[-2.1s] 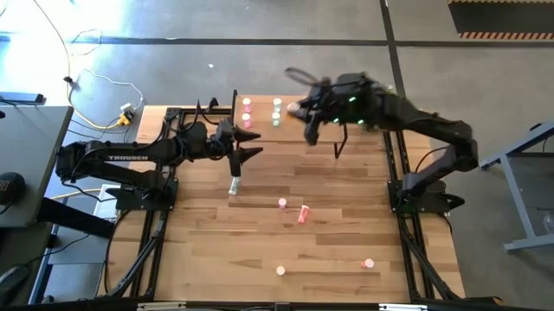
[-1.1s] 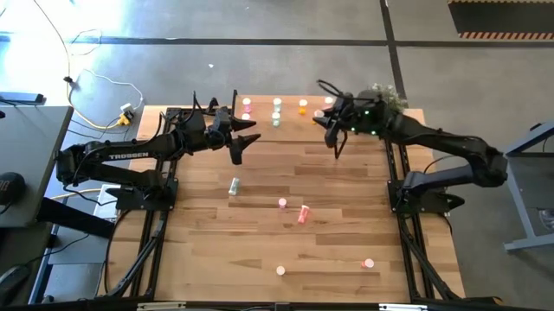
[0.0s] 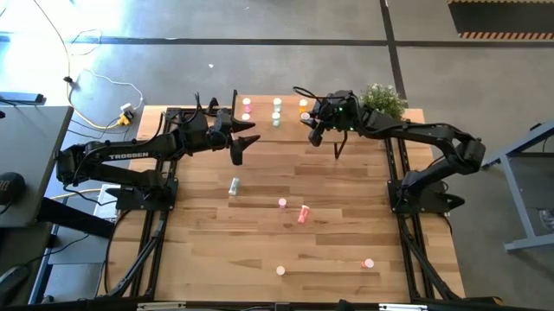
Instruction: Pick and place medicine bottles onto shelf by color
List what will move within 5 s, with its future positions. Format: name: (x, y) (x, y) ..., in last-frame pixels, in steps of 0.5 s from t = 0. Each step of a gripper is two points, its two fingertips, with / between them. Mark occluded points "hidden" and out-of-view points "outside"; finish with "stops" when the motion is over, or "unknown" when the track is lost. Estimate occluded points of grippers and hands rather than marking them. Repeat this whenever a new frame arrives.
robot's right gripper: (301, 121)/(303, 116) (301, 120)/(303, 115) (299, 123)/(300, 119) (299, 123)/(301, 119) (299, 123)/(302, 116) (299, 123)/(302, 116) (300, 121)/(303, 115) (299, 122)/(303, 116) (298, 120)/(301, 113) (298, 111)/(302, 105) (303, 122)/(307, 117)

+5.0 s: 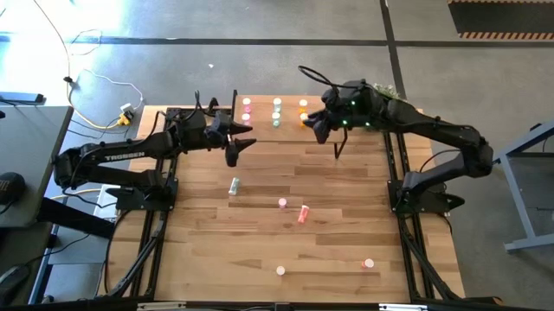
robot's left gripper: (253, 129)/(256, 140) (243, 130)/(247, 141) (243, 134)/(246, 146) stops
robot's right gripper: (303, 122)/(307, 117) (309, 165)/(315, 164) (310, 195)/(316, 196) (293, 193)/(298, 195) (298, 201)/(306, 202) (301, 207)/(309, 208) (301, 209)/(310, 211) (301, 211)/(311, 213) (302, 212)/(309, 214) (303, 212)/(308, 213) (294, 193)/(299, 193)

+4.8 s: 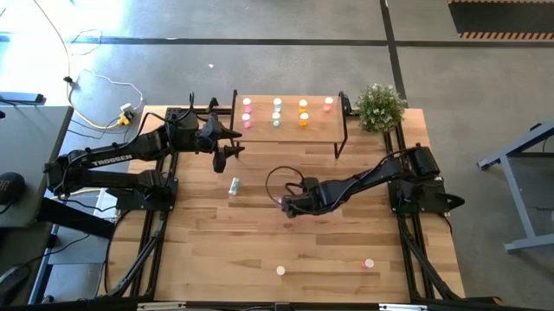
coral bottle with white cap: hidden (313, 153) (332, 125) (352, 97) (346, 112) (338, 127) (328, 130) stops
robot's left gripper: (242, 136)/(245, 148) (243, 135)/(245, 147) (243, 134)/(246, 146) (243, 123)/(247, 135) stops
robot's right gripper: (297, 204)/(301, 205) (302, 171)/(306, 171) (327, 126)/(332, 125) (351, 92)/(357, 89) (344, 111)/(349, 108) (333, 128)/(337, 125) (323, 128)/(327, 125) (321, 130)/(325, 127) (321, 130)/(326, 126) stops

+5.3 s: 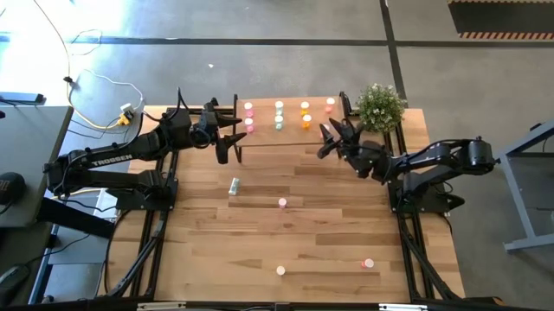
robot's left gripper: (243, 121)/(247, 133) (240, 132)/(244, 143) (238, 147)/(241, 159) (239, 147)/(242, 158) (235, 141)/(239, 152) (237, 144)/(241, 155) (241, 137)/(245, 148) stops
robot's right gripper: (320, 124)/(329, 119) (314, 109)/(322, 103) (328, 84)/(338, 78) (331, 81)/(342, 75) (330, 84)/(340, 77) (320, 104)/(328, 97) (318, 141)/(324, 133) (311, 149)/(316, 141) (312, 144)/(318, 136) (315, 138)/(321, 131) (315, 139)/(322, 133)

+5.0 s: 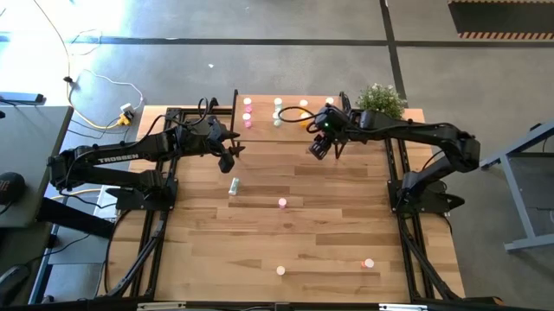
robot's right gripper: (315, 139)/(322, 133) (319, 127)/(328, 123) (327, 102)/(336, 100) (328, 118)/(338, 118) (322, 120)/(332, 120) (321, 119)/(330, 120) (320, 118)/(330, 119) (319, 122)/(328, 123) (322, 123)/(328, 124) stops

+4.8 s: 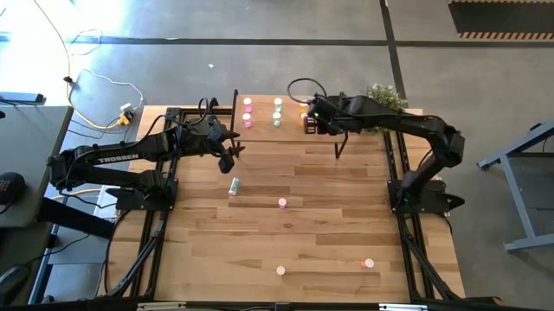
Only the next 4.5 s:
coral bottle with white cap: hidden (338, 110) (340, 120) (328, 136) (324, 147) (322, 150) (315, 144) (301, 137) (284, 134) (278, 136)
robot's left gripper: (240, 136)/(245, 147) (241, 138)/(246, 150) (242, 140)/(246, 152) (244, 143)/(247, 154) (250, 132)/(250, 146) (264, 131)/(263, 144) (281, 142)/(279, 154) (288, 152)/(285, 165) (286, 151)/(283, 163) (285, 150)/(278, 164)
robot's right gripper: (321, 127)/(326, 127) (335, 115)/(341, 115) (340, 122)/(346, 121) (324, 135)/(330, 133) (321, 151)/(326, 149) (318, 152)/(323, 150) (318, 147)/(323, 146) (300, 147)/(305, 145) (280, 138)/(284, 134) (276, 141)/(278, 135)

